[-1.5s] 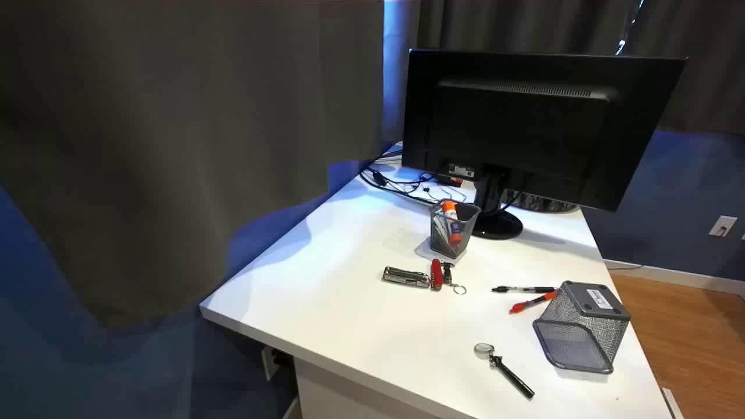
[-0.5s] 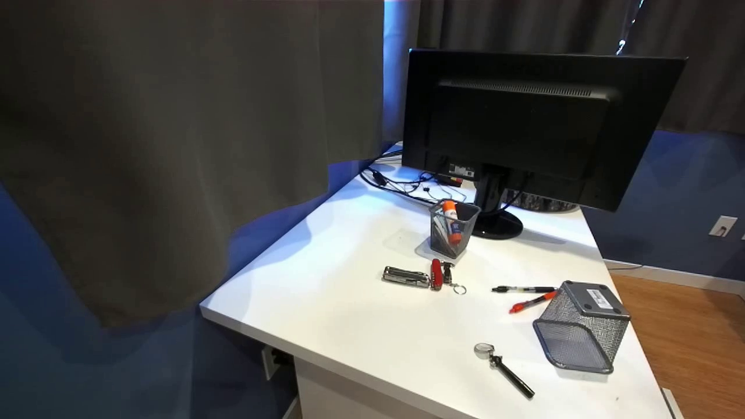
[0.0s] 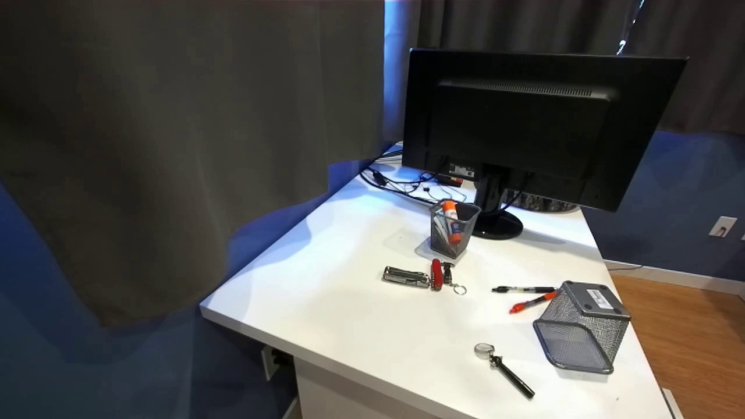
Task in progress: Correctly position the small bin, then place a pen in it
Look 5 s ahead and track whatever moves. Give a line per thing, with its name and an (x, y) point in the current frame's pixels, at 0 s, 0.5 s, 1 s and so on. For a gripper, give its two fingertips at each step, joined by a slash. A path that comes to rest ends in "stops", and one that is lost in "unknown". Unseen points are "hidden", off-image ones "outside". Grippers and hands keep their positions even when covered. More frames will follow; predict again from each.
large gray mesh bin: (582, 326) (582, 326) (582, 326) (583, 326) (584, 327) (584, 327) (584, 327) (585, 327) (587, 327) (581, 313) (579, 292)
gripper: outside outside/(728, 210) outside/(716, 239) (713, 266)/(643, 251) (648, 270)/(588, 260) (624, 283)/(569, 276) (618, 292)/(567, 287) (626, 298)/(575, 295) (616, 304)/(574, 301) (615, 292)/(567, 287) (614, 270)/(561, 261)

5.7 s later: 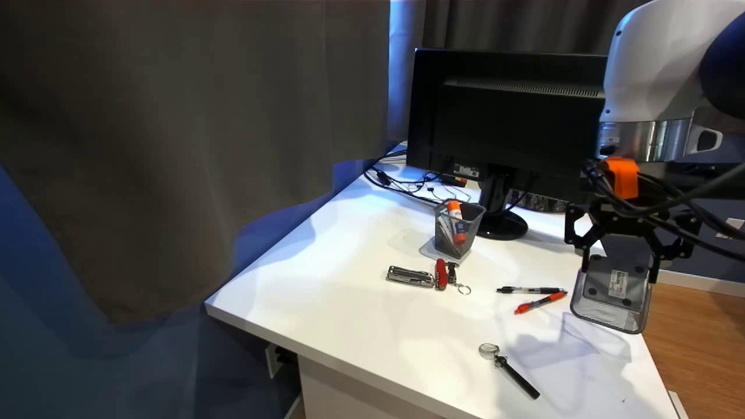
large gray mesh bin: (611, 293) (609, 299) (604, 314) (598, 325) (595, 326) (595, 326) (595, 326) (596, 330) (597, 333) (598, 332) (599, 322)
gripper: (649, 282)/(588, 272) (640, 293)/(583, 276) (635, 307)/(576, 286) (630, 304)/(566, 279) (654, 282)/(588, 261) (680, 289)/(611, 266) (688, 316)/(615, 289) (691, 333)/(618, 305) (681, 354)/(628, 333) (639, 341)/(628, 336) (630, 315)/(624, 313)

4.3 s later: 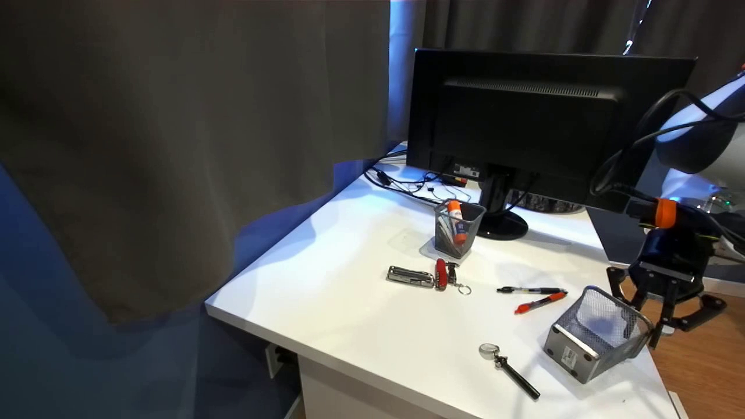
large gray mesh bin: (597, 335) (598, 326) (600, 316) (602, 308) (607, 306) (589, 318) (575, 334) (577, 348) (582, 354) stops
gripper: (651, 349)/(627, 338) (628, 322)/(622, 319) (638, 308)/(631, 306) (636, 290)/(631, 288) (644, 294)/(639, 292) (633, 300)/(627, 298) (610, 321)/(605, 319) (617, 323)/(587, 314) (650, 284)/(591, 262) (668, 255)/(604, 235) (637, 295)/(575, 276)

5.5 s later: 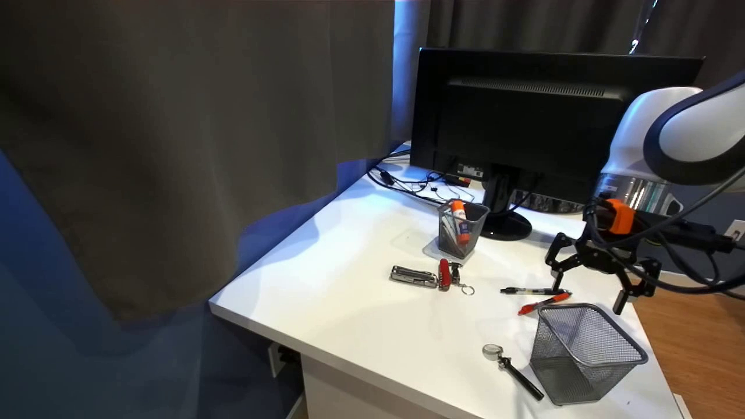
red pen: (545, 304) (545, 304) (545, 304) (545, 304) (562, 313) (566, 315) (569, 299) (600, 261) (615, 253) (611, 279) (607, 306)
gripper: (609, 312)/(553, 291) (595, 310)/(543, 289) (588, 312)/(548, 296) (585, 311)/(548, 296) (586, 314)/(549, 299) (570, 308)/(559, 304) (572, 292)/(565, 289) (598, 245)/(590, 243) (606, 225)/(597, 223) (604, 245)/(595, 243) (604, 274)/(595, 272)

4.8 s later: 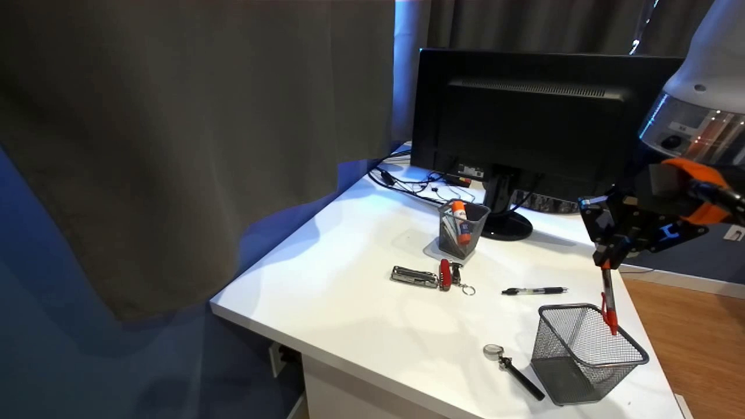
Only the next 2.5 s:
red pen: (609, 297) (604, 320) (600, 332) (587, 344) stops
gripper: (604, 264)/(595, 262) (600, 287)/(591, 284) (598, 299)/(588, 297) (599, 306)/(576, 300) (614, 300)/(553, 285) (631, 260)/(556, 243)

